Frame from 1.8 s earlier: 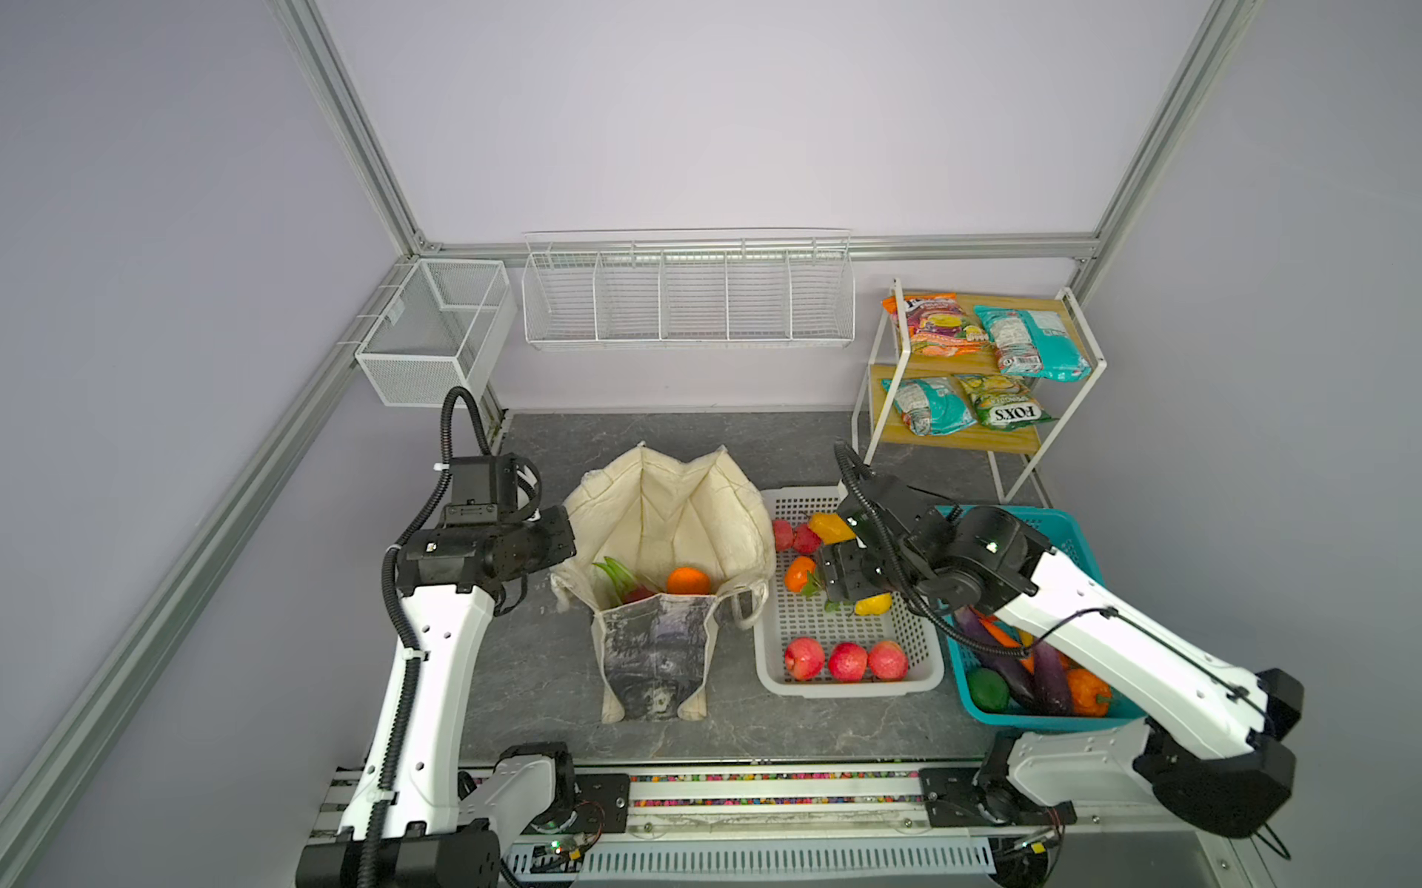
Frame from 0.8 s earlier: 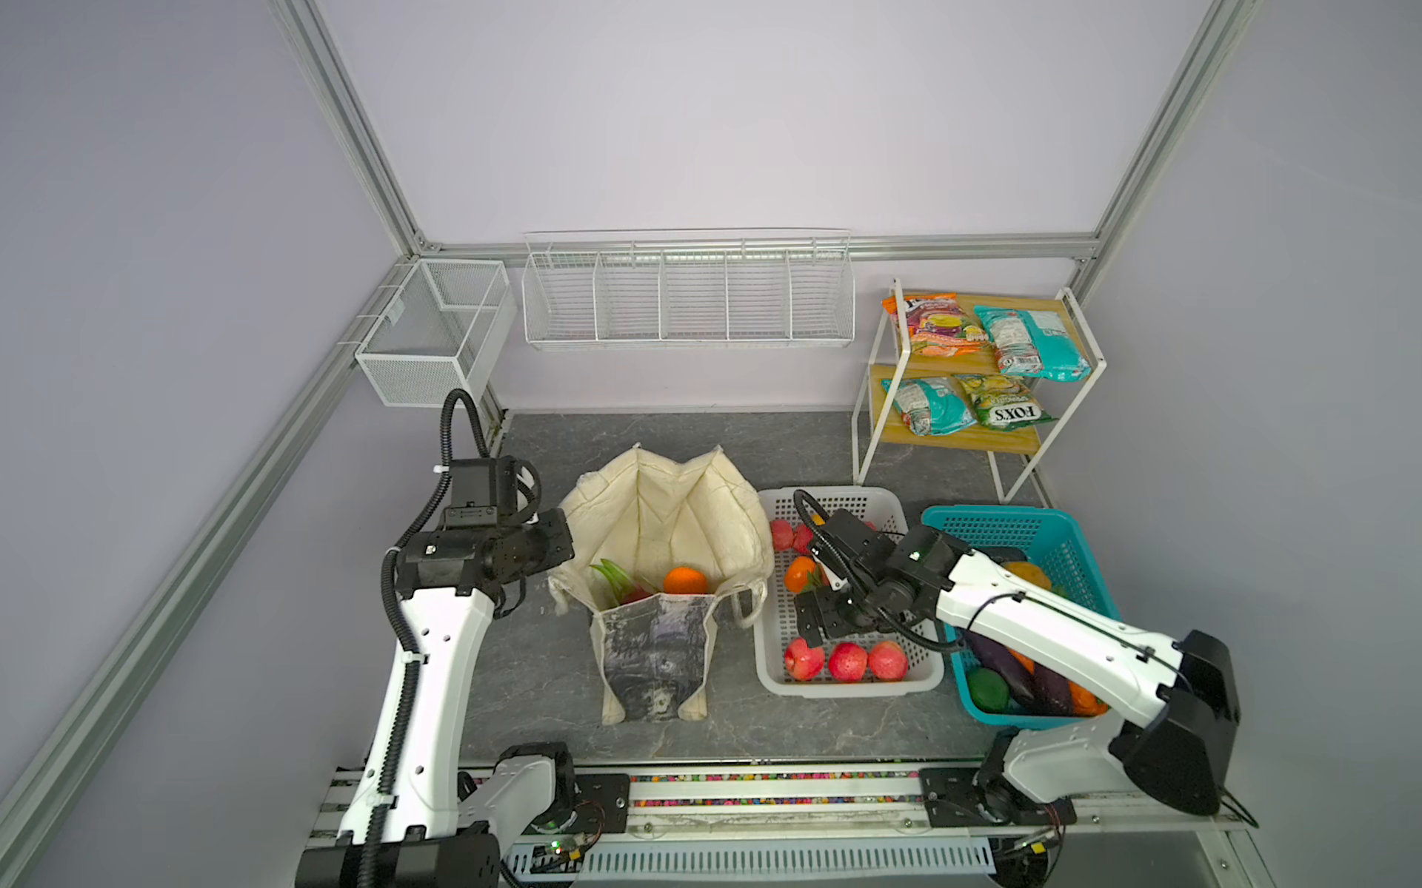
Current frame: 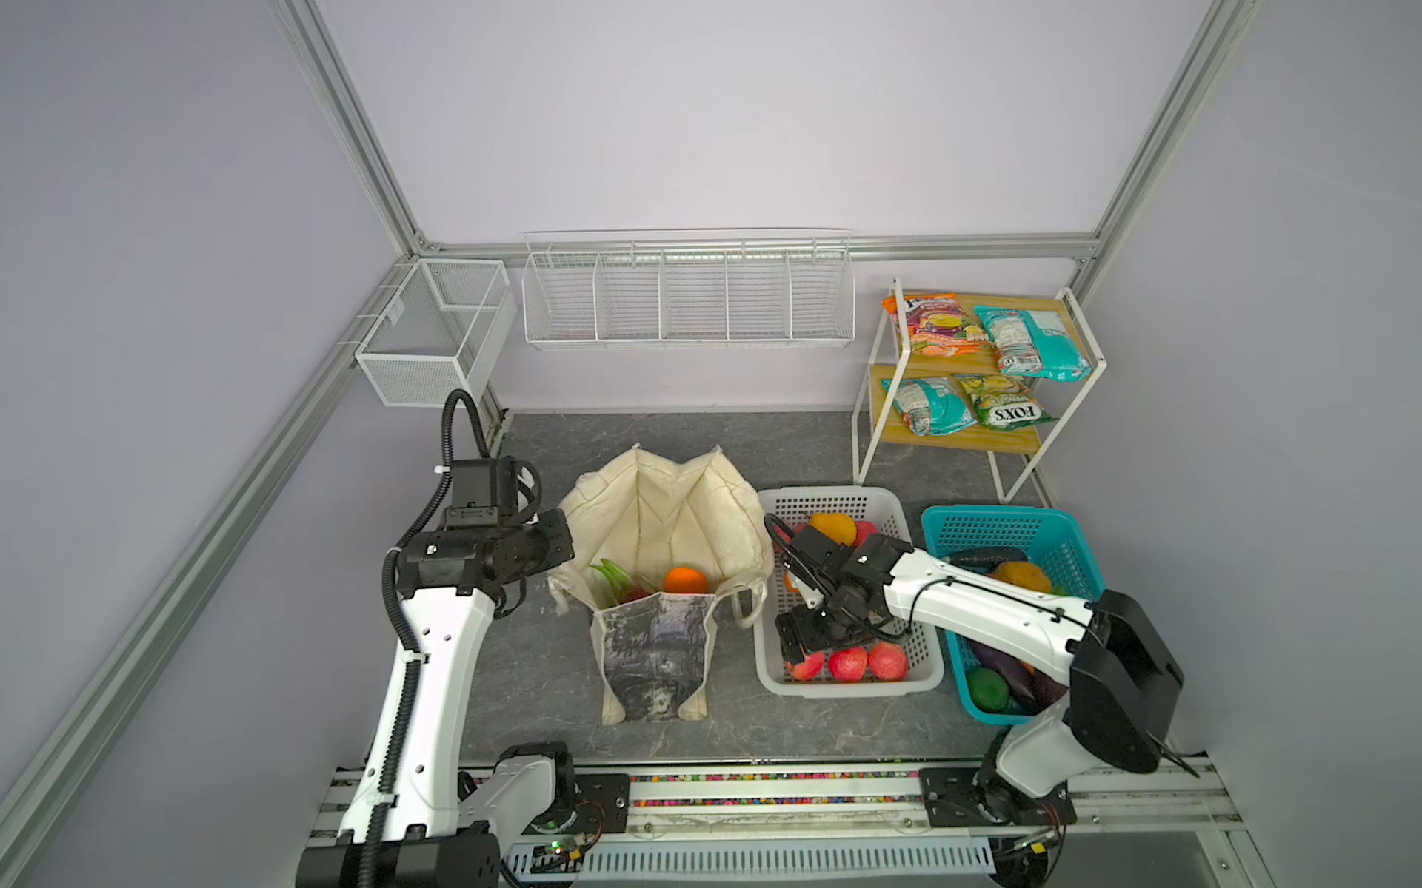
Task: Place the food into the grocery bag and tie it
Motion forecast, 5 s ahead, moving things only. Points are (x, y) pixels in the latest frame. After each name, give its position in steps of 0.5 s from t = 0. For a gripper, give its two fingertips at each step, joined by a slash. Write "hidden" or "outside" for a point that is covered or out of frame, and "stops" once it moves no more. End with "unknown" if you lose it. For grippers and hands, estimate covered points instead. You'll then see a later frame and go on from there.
red apple: (804, 659) (804, 660) (802, 662) (803, 660) (819, 643) (836, 592) (803, 525) (687, 554) (664, 571) (660, 575) (647, 565)
robot's right gripper: (785, 656)/(836, 641) (780, 661)/(827, 648) (784, 666)/(825, 654) (790, 667)/(822, 657) (799, 660)/(828, 652) (838, 610)/(870, 603) (782, 503)/(812, 494) (657, 564)/(683, 549) (658, 580)/(683, 565) (654, 589)/(681, 573) (647, 593)/(689, 568)

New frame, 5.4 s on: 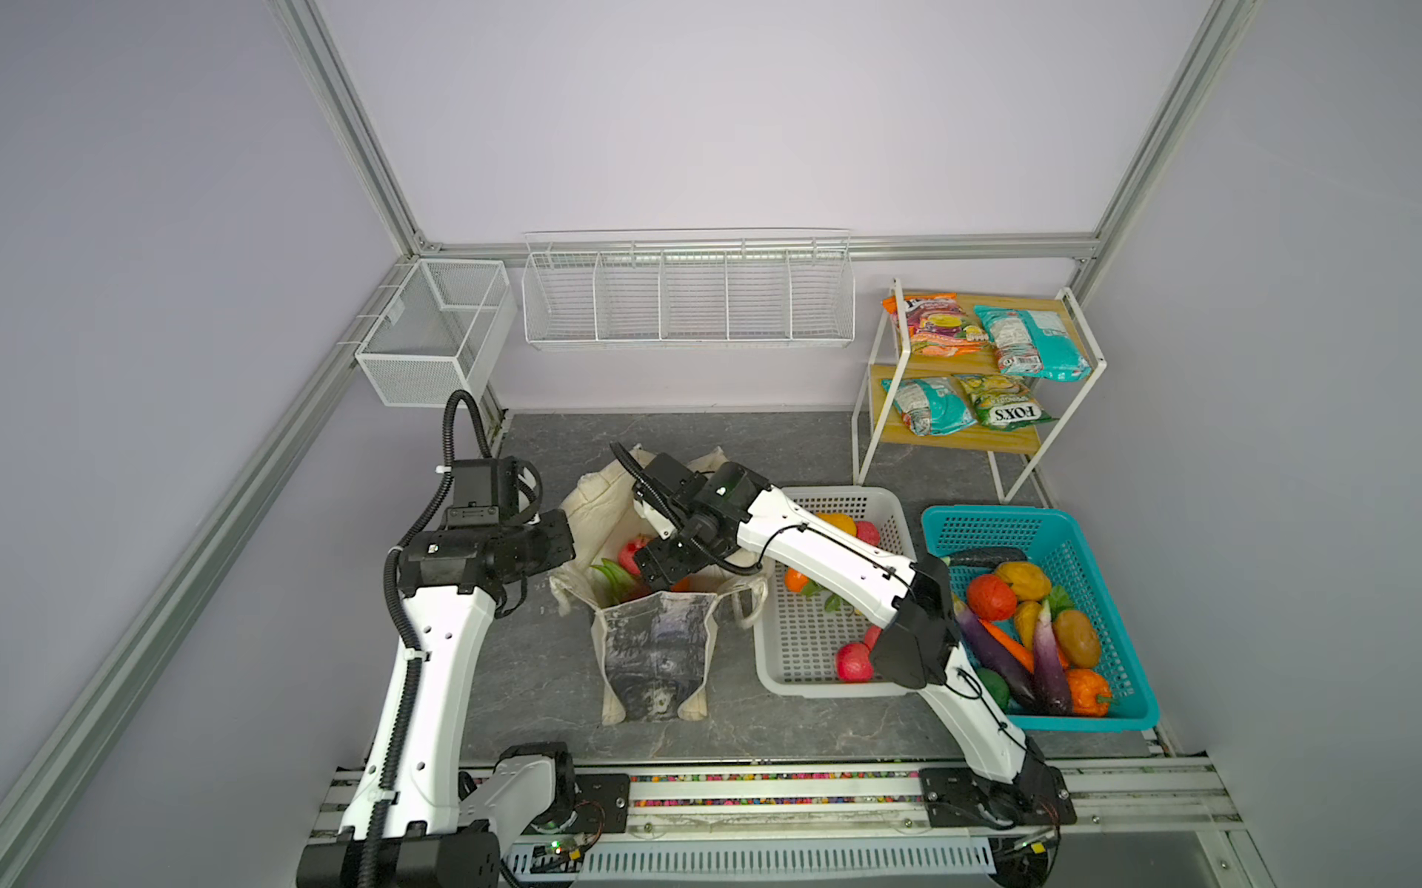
robot's right gripper: (647, 582)/(691, 556) (656, 536)/(704, 508) (711, 499)/(764, 468) (797, 558)/(850, 533) (840, 585)/(896, 572) (838, 613)/(895, 608) (831, 638)/(888, 639) (829, 645)/(890, 649) (825, 648)/(883, 656) (827, 652)/(878, 660) (824, 653)/(867, 660)

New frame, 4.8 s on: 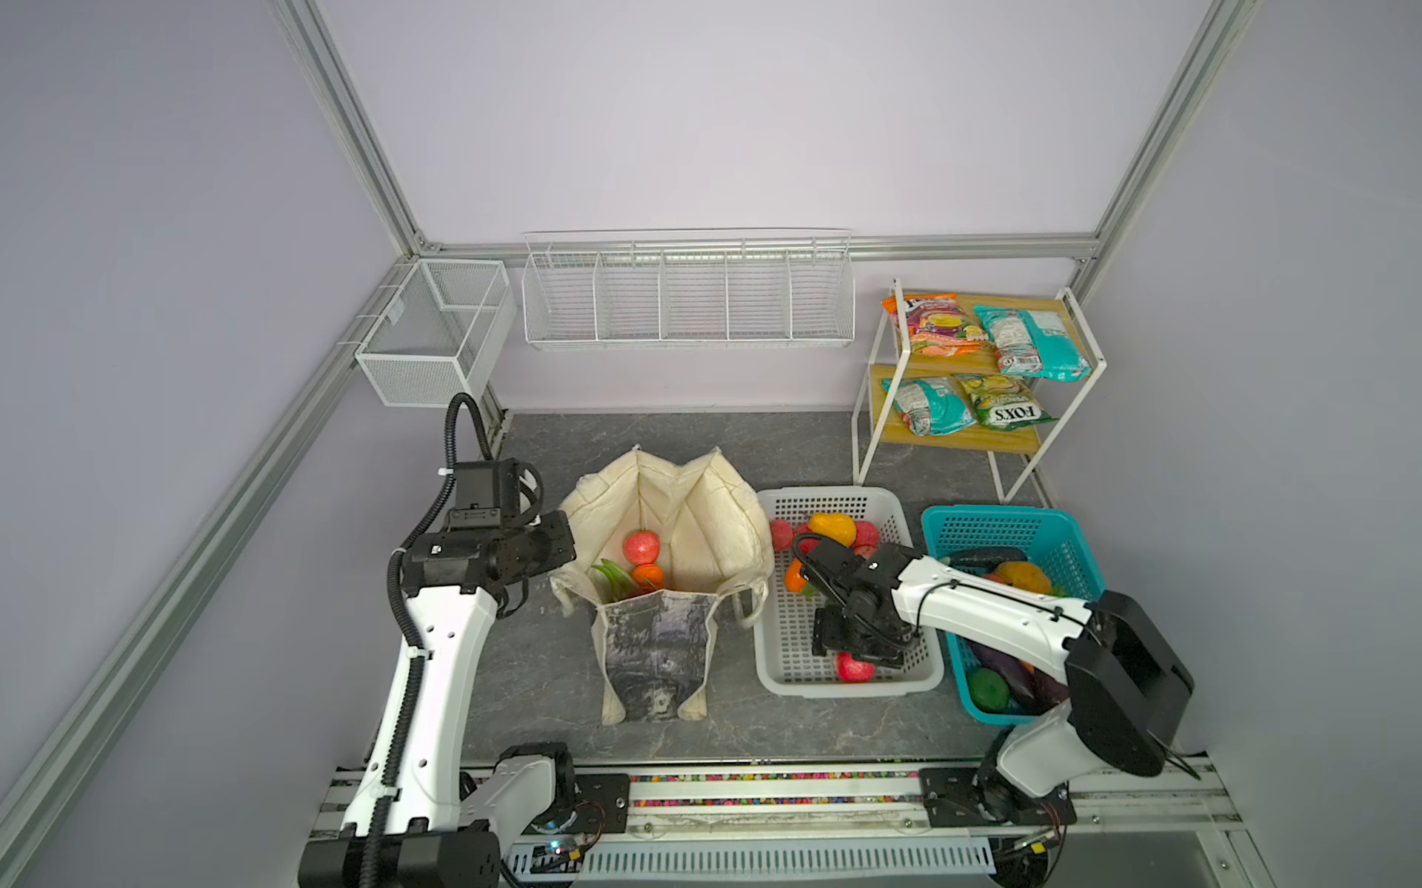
red apple: (855, 664) (845, 664) (842, 662) (840, 654) (856, 575) (803, 557) (733, 557) (662, 557) (669, 565) (678, 581) (680, 584)
robot's right gripper: (824, 652)/(875, 660) (816, 650)/(861, 657) (823, 653)/(854, 657) (821, 643)/(851, 647) (837, 566)/(868, 572) (735, 460)/(762, 466) (636, 535)/(663, 535) (643, 545)/(671, 543) (643, 543)/(679, 539) (636, 540)/(690, 534) (645, 478)/(699, 472)

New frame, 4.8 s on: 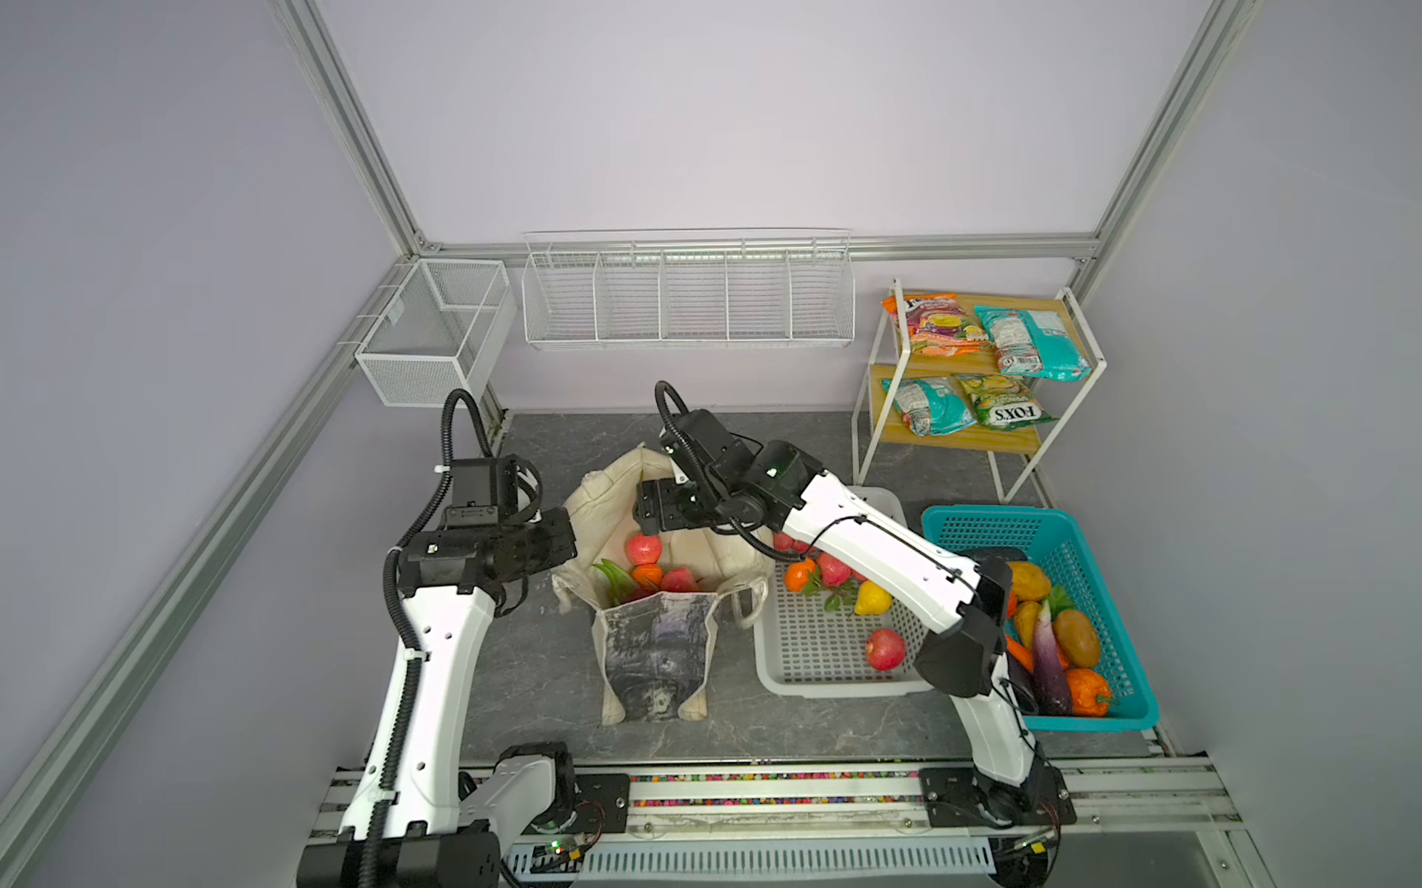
red-orange tomato: (991, 597) hidden (991, 597) (991, 597) (991, 597) (991, 597) (986, 594) (984, 591) (989, 577) (973, 493) (798, 464)
robot's right gripper: (635, 512)/(687, 506) (685, 459)/(742, 450) (850, 477)/(912, 472) (1008, 541)/(1071, 573) (980, 549)/(1033, 582) (969, 563)/(1019, 595) (963, 573)/(1013, 605) (963, 580)/(1003, 607) (969, 565)/(1007, 593) (956, 473)/(995, 501) (775, 459)/(816, 466)

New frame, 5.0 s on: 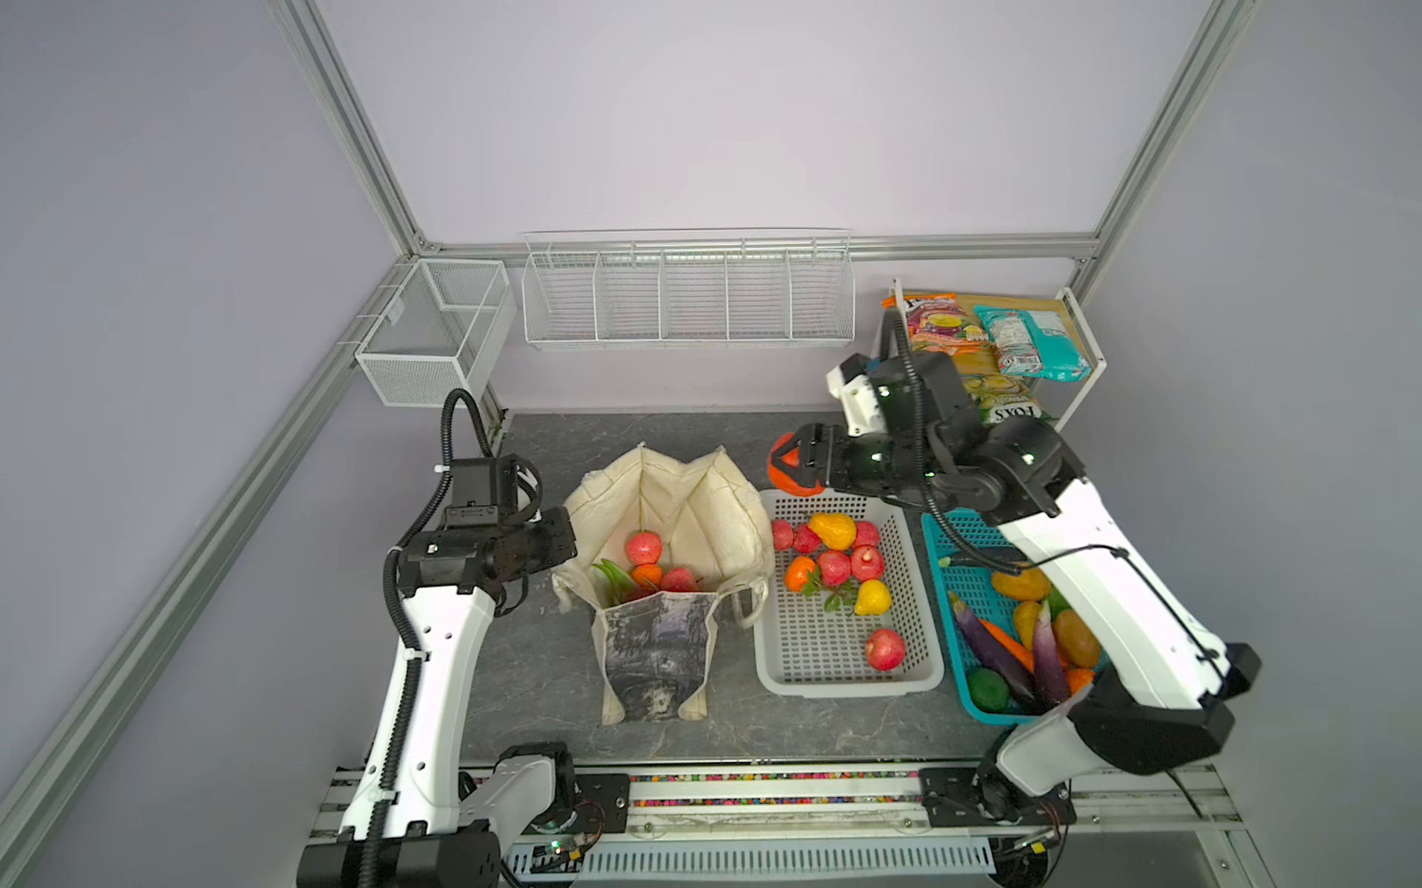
red-orange tomato: (798, 464) (698, 517) (675, 548) stops
robot's right gripper: (775, 459)/(816, 466) (675, 518)/(717, 515) (651, 549)/(695, 544) (635, 547)/(684, 533) (646, 523)/(696, 505) (751, 466)/(812, 445) (907, 490)/(977, 486) (994, 566)/(1071, 577) (1013, 612)/(1091, 624) (1001, 614)/(1072, 632) (997, 628)/(1059, 651)

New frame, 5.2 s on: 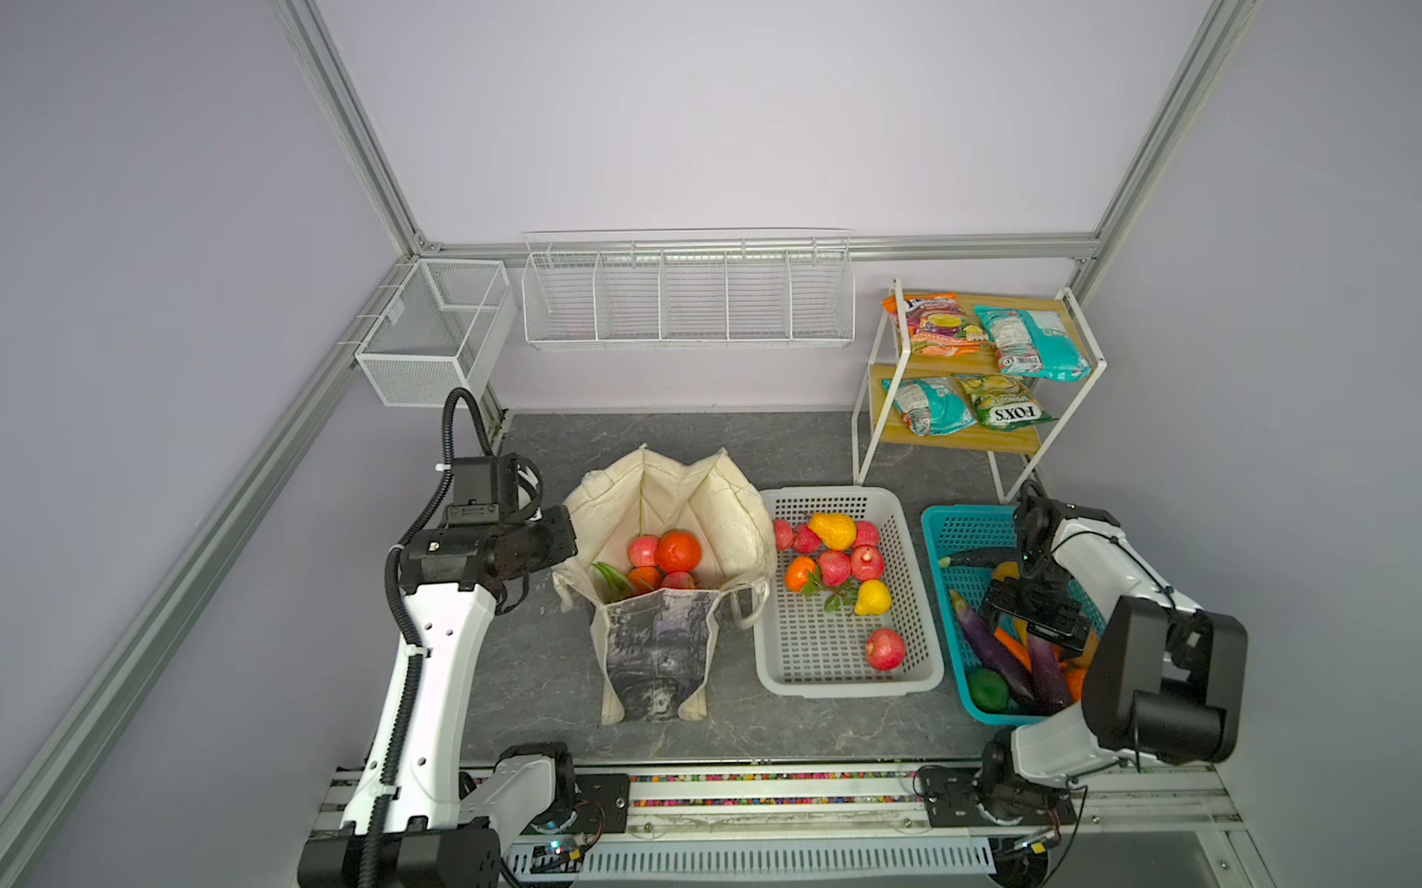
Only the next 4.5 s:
purple eggplant with pale stem: (1046, 662) (1022, 647) (1014, 630) (998, 590) (966, 554) (880, 512) (726, 476) (664, 528) (658, 560) (656, 572)
robot's right gripper: (996, 633)/(1059, 659) (999, 637)/(1033, 653) (1004, 623)/(1023, 633) (994, 569)/(1011, 581) (967, 529)/(983, 541) (881, 482)/(897, 491) (702, 447)/(719, 449) (640, 510)/(658, 510) (637, 553)/(654, 551) (637, 560)/(654, 558)

